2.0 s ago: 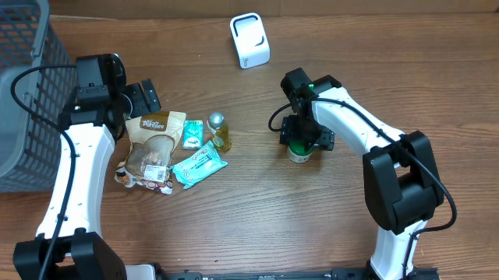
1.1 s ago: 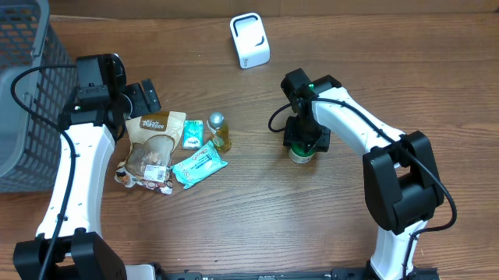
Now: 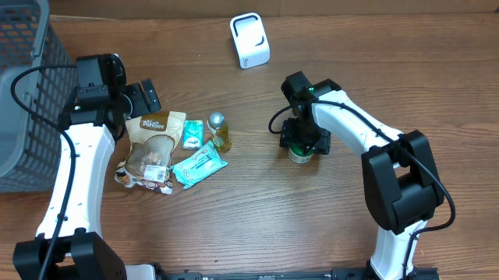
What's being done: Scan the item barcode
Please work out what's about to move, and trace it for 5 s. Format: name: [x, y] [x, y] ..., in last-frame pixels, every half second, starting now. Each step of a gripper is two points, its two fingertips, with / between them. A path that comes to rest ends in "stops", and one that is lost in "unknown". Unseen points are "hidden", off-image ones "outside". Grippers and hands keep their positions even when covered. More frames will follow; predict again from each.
white jar with green lid: [301, 150] [301, 150] [304, 151] [304, 152] [305, 152] [303, 151] [302, 150] [302, 150] [302, 152] [295, 153] [275, 153]
robot's right gripper: [289, 148]/[315, 152] [290, 148]/[316, 152] [294, 150]/[318, 149] [292, 149]/[319, 153] [294, 153]/[318, 152] [295, 150]/[316, 152] [287, 148]/[323, 153] [290, 148]/[319, 152] [292, 146]/[316, 150] [290, 150]/[312, 154] [259, 152]/[280, 162]

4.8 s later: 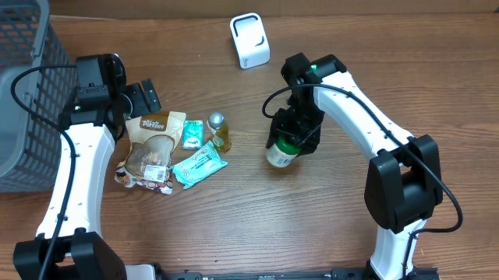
white jar with green lid: [283, 152] [262, 155] [258, 155] [257, 154] [258, 154] [261, 152] [272, 140] [281, 117] hidden hidden hidden
robot's right gripper: [271, 148]/[293, 155] [248, 151]/[267, 164] [244, 150]/[262, 165] [242, 149]/[259, 165] [241, 148]/[259, 165] [248, 149]/[268, 163] [260, 136]/[281, 143] [272, 86]/[294, 91] [263, 16]/[286, 18] [255, 0]/outside outside

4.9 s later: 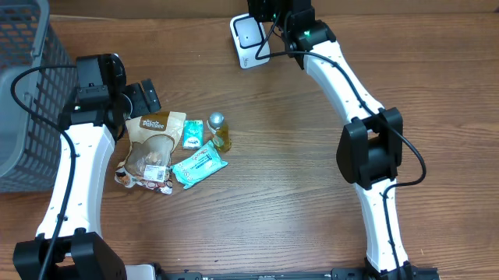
white jar with green lid: hidden [246, 11] [247, 9] [249, 8] [249, 6] hidden [353, 82] [371, 128] [375, 131] stops
robot's right gripper: outside [238, 6]/[258, 4] [240, 11]/[260, 9] [243, 10]/[263, 8] [243, 9]/[263, 8] [266, 9]/[288, 8] [339, 68]/[363, 71] [361, 125]/[382, 132] [360, 126]/[392, 137] [343, 63]/[380, 76] [215, 96]/[251, 84]

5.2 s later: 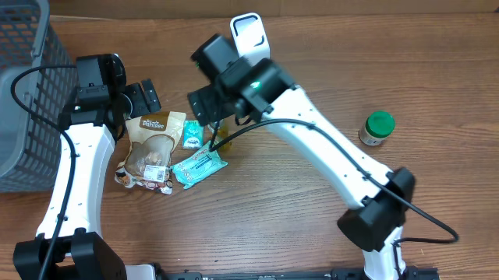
yellow bottle with silver cap: [219, 133] [219, 133] [221, 132] [238, 128] [255, 123] [254, 121] [245, 123] [247, 124] [254, 147] [257, 148] [270, 99]
robot's right gripper: [201, 110]/[237, 94] [201, 125]/[234, 108] [207, 132]/[231, 121] [216, 131]/[228, 126] [257, 105]/[269, 104] [262, 113]/[271, 113] [255, 114]/[262, 113] [257, 116]/[264, 115] [265, 141]/[272, 141] [265, 142]/[271, 140] [279, 85]/[292, 82]

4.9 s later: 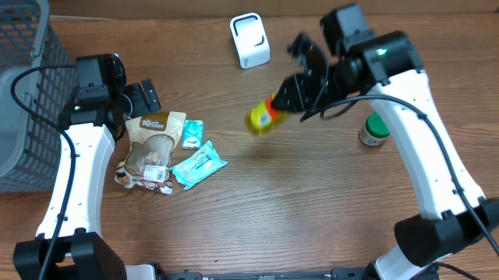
yellow bottle with silver cap: [268, 113] [274, 26] [259, 11] [254, 10] [251, 15] [251, 16] [271, 22] [334, 72] [363, 84] [364, 89] [365, 89]
robot's right gripper: [276, 100]/[289, 98] [279, 19]/[295, 10] [243, 19]/[252, 7] [242, 11]/[249, 1] [242, 16]/[248, 7] [243, 17]/[250, 8] [263, 23]/[272, 14] [333, 59]/[346, 57] [364, 71]/[379, 74] [355, 85]/[381, 89] [359, 81]/[382, 85]

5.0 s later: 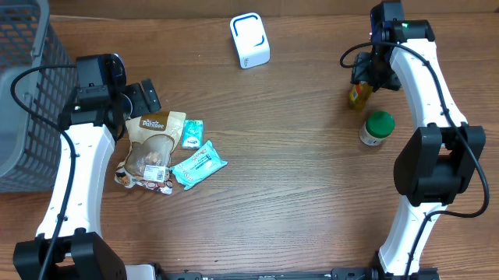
yellow bottle with silver cap: [365, 89] [365, 92] [367, 100] stops
robot's right gripper: [359, 81]/[382, 85] [365, 87]/[375, 89] [353, 92]/[390, 97] [357, 42]/[396, 50] [294, 59]/[325, 69] [222, 124]/[254, 121] [202, 139]/[236, 134] [206, 140]/[229, 138] [199, 152]/[220, 155] [195, 164]/[215, 169] [203, 164]/[221, 170]

